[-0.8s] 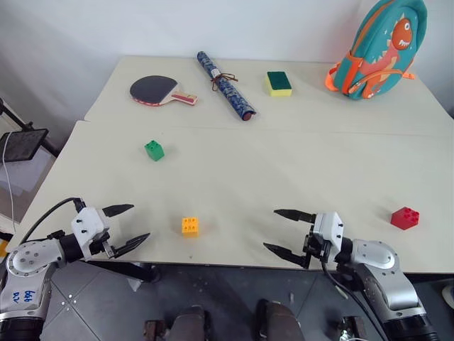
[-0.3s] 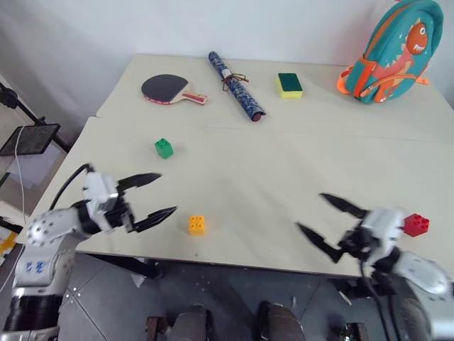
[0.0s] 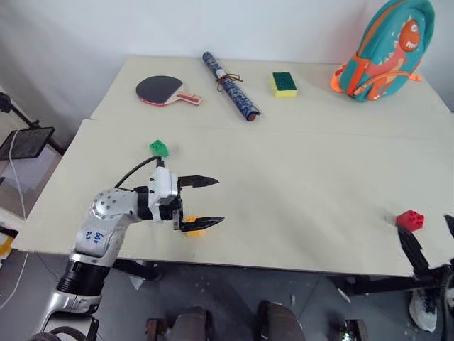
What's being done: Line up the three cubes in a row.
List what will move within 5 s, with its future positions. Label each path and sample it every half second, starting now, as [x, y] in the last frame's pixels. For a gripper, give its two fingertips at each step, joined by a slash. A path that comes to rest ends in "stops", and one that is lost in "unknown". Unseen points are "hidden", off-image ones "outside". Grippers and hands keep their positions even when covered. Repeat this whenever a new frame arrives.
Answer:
red cube: [410, 221] [407, 219] [408, 218] [409, 217] [411, 220] [412, 216] [307, 206] [279, 206] stops
left gripper: [219, 182]/[225, 218] [225, 187]/[228, 222] [225, 192]/[227, 228] [223, 194]/[226, 229] [223, 194]/[226, 229] [223, 194]/[226, 229] [211, 195]/[216, 230] [202, 191]/[210, 226] [115, 197]/[140, 211] [113, 167]/[140, 177] [135, 145]/[159, 156]
right gripper: [445, 215]/[398, 225] [441, 204]/[399, 200] [429, 202]/[397, 204] [425, 200]/[391, 202] [428, 205]/[406, 203] [423, 207]/[405, 213] [309, 196]/[302, 212] [276, 196]/[274, 217] [288, 181]/[282, 212] [309, 178]/[297, 210] [321, 181]/[305, 213]

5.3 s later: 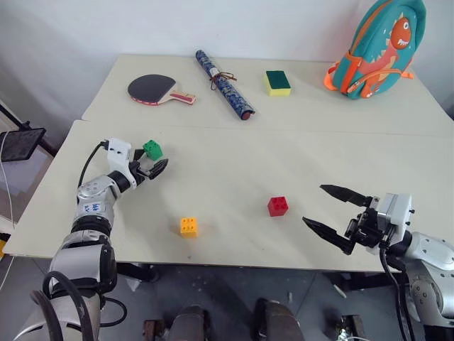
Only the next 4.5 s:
green cube: [152, 150] [165, 148] [236, 187] [243, 206] stops
yellow cube: [189, 227] [189, 227] [194, 226] [191, 225] [188, 226] [193, 225] [191, 226] [198, 209] [212, 201] [210, 203]
left gripper: [146, 149]/[168, 159] [158, 151]/[169, 156] [230, 181]/[231, 196] [231, 189]/[232, 206] [199, 170]/[202, 196] [110, 217]/[118, 246] [167, 211]/[173, 241] [196, 199]/[201, 220] [210, 192]/[213, 207] [209, 193]/[211, 209]
right gripper: [319, 186]/[302, 217] [316, 191]/[299, 222] [333, 201]/[315, 231] [330, 203]/[312, 234] [311, 200]/[298, 234] [267, 215]/[266, 261] [285, 216]/[281, 257] [292, 215]/[285, 253] [296, 213]/[287, 249] [299, 213]/[288, 249]

